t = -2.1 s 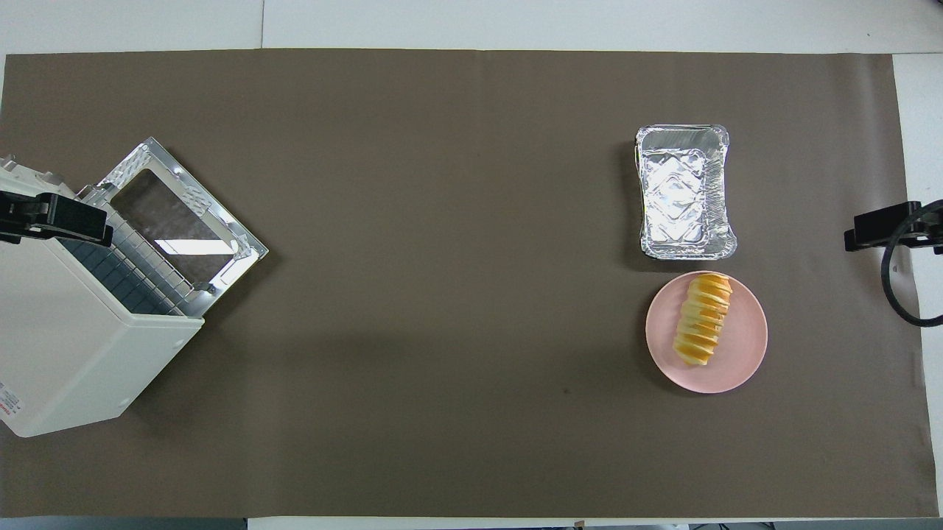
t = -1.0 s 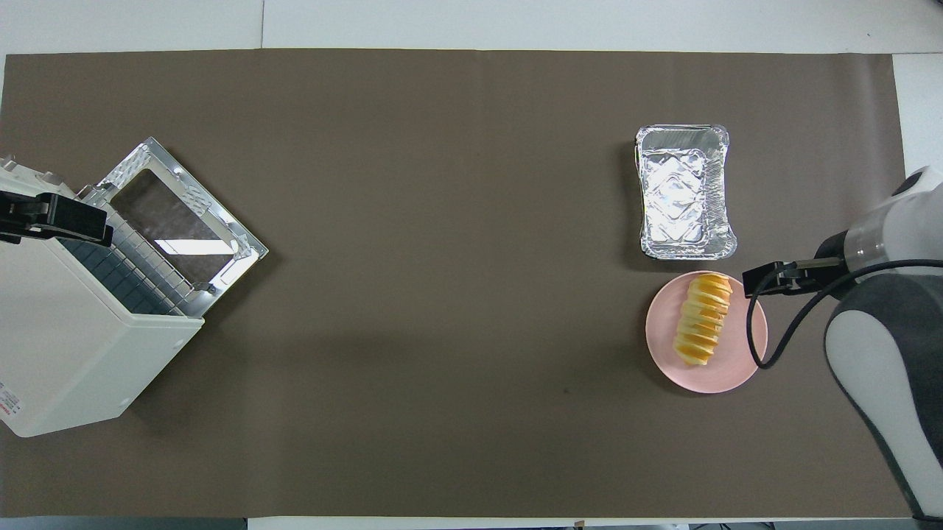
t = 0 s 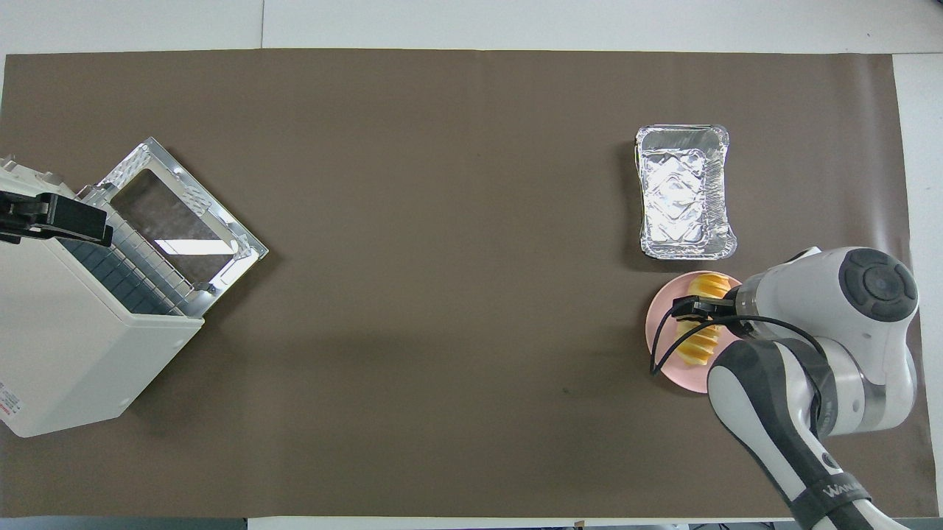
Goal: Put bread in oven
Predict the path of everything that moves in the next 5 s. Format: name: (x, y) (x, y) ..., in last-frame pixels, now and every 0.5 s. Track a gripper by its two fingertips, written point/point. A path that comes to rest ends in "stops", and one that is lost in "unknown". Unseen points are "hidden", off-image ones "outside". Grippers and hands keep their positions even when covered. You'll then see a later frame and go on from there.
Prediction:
ridged golden bread loaf: (703, 318) (703, 318) (703, 317) (710, 306) (731, 255) (716, 189) (688, 174) (675, 199) stops
robot's right gripper: (736, 323)/(681, 313) (726, 330)/(686, 323) (712, 329)/(693, 326) (705, 324)/(701, 323) (742, 267)/(737, 266) (718, 191)/(713, 192) (694, 183)/(690, 183) (697, 195)/(675, 196) (781, 177)/(727, 182) (767, 183)/(717, 188) (743, 192)/(700, 196)

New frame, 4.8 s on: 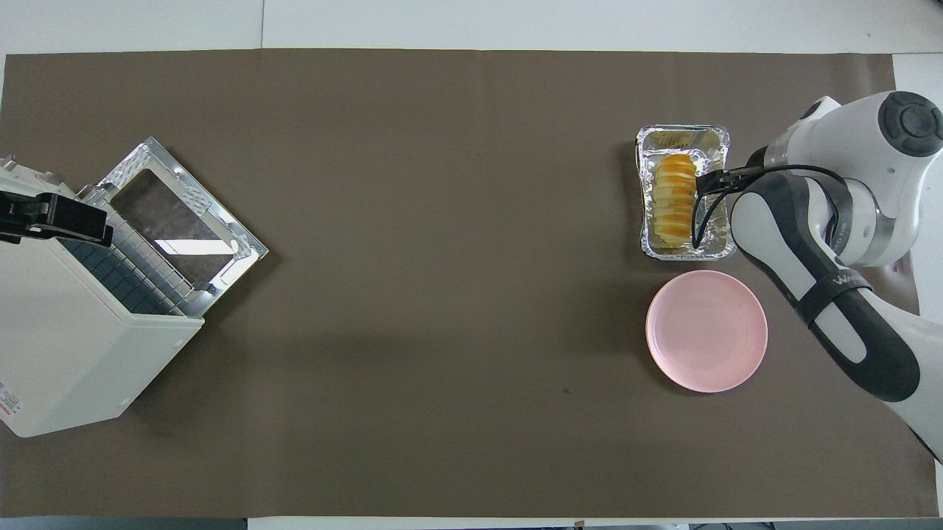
ridged golden bread loaf: (675, 199) (675, 199) (681, 195) (649, 154) (534, 152) (456, 173) (445, 186) stops
aluminium foil tray: (685, 191) (685, 191) (690, 188) (658, 145) (537, 144) (453, 164) (444, 175) (445, 184) stops
robot's left gripper: (101, 235)/(15, 234) (101, 235)/(15, 234) (101, 235)/(15, 234) (101, 235)/(15, 234) (101, 235)/(15, 234) (101, 235)/(15, 234) (101, 235)/(15, 234) (101, 235)/(15, 234) (108, 237)/(23, 234) (114, 236)/(29, 233) (181, 204)/(100, 202)
robot's right gripper: (751, 184)/(701, 189) (740, 199)/(703, 203) (723, 202)/(722, 202) (697, 156)/(696, 156) (578, 158)/(577, 158) (496, 177)/(495, 177) (485, 186)/(481, 186) (492, 191)/(477, 192) (544, 163)/(488, 164) (712, 149)/(645, 149) (821, 201)/(746, 202)

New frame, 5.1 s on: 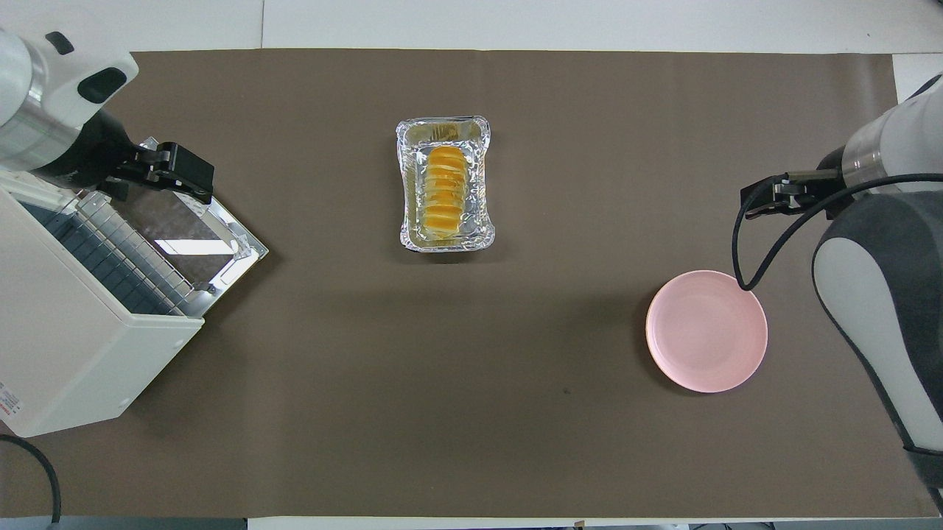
ridged golden bread loaf: (443, 191) (443, 191) (443, 191) hidden (443, 191) (443, 191) (445, 191) (441, 187) hidden (225, 188) (187, 208)
aluminium foil tray: (445, 184) (445, 184) (445, 184) (445, 184) (445, 184) (445, 184) (447, 184) (441, 179) (381, 164) (229, 179) (177, 203)
robot's left gripper: (203, 193)/(124, 191) (357, 165)/(287, 162) (477, 187)/(417, 185) (505, 183)/(449, 184) (518, 200)/(467, 202) (511, 205)/(466, 207) (502, 206)/(478, 208) (488, 207)/(487, 207) (435, 178)/(433, 178) (279, 166)/(278, 166) (236, 181)/(235, 182)
robot's right gripper: (825, 209)/(750, 209) (840, 227)/(767, 221) (877, 215)/(799, 207) (891, 236)/(811, 230) stops

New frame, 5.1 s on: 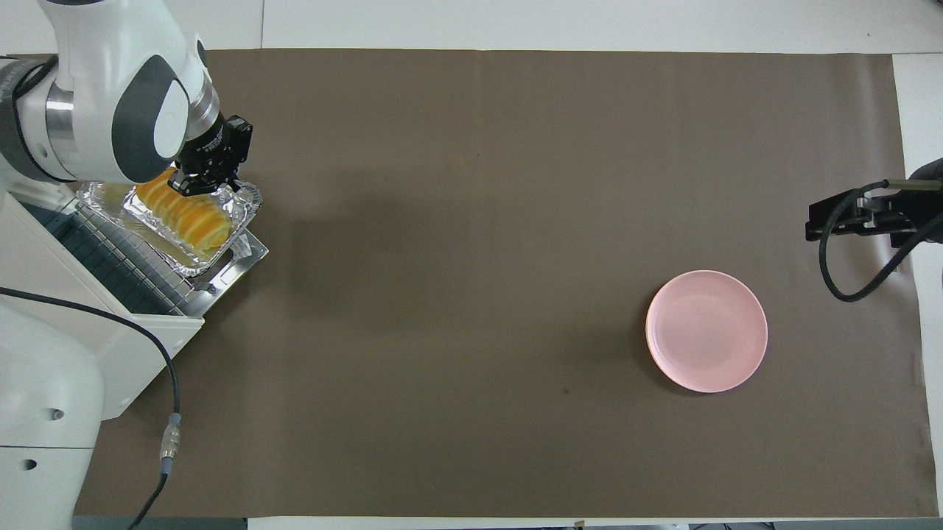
ridged golden bread loaf: (183, 211) (148, 225) (116, 234) (94, 246) (97, 258) (101, 266) stops
aluminium foil tray: (172, 206) (138, 223) (107, 234) (86, 244) (89, 256) (95, 262) stops
robot's left gripper: (232, 184)/(231, 185) (196, 196)/(196, 197) (159, 207)/(158, 208) (143, 218)/(142, 219) (144, 235)/(142, 237) (144, 245)/(143, 246) (152, 249)/(148, 253) (163, 218)/(122, 255) (171, 188)/(120, 229) (168, 177)/(106, 209) (117, 209)/(41, 226)

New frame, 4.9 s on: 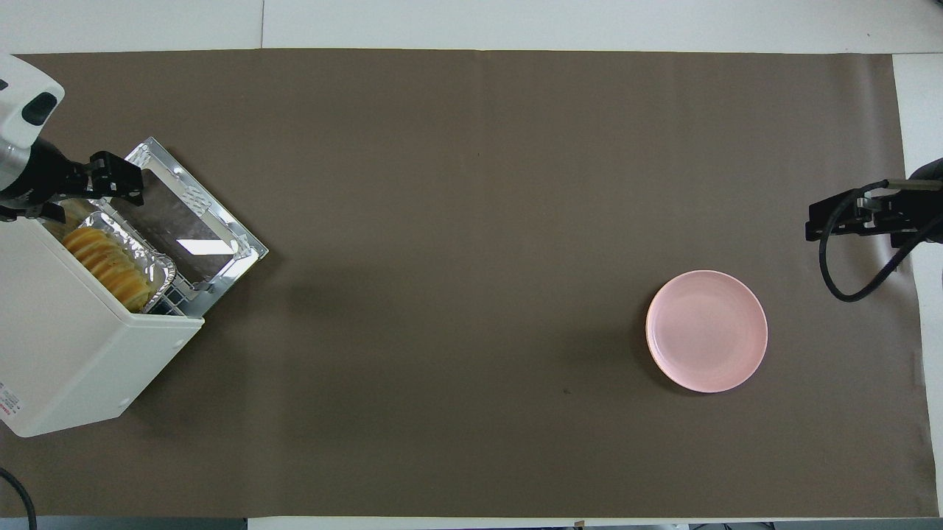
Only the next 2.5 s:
robot's left gripper: (134, 196)/(61, 214) (81, 244)/(1, 256) (55, 279)/outside (78, 258)/outside (61, 243)/outside (69, 243)/outside

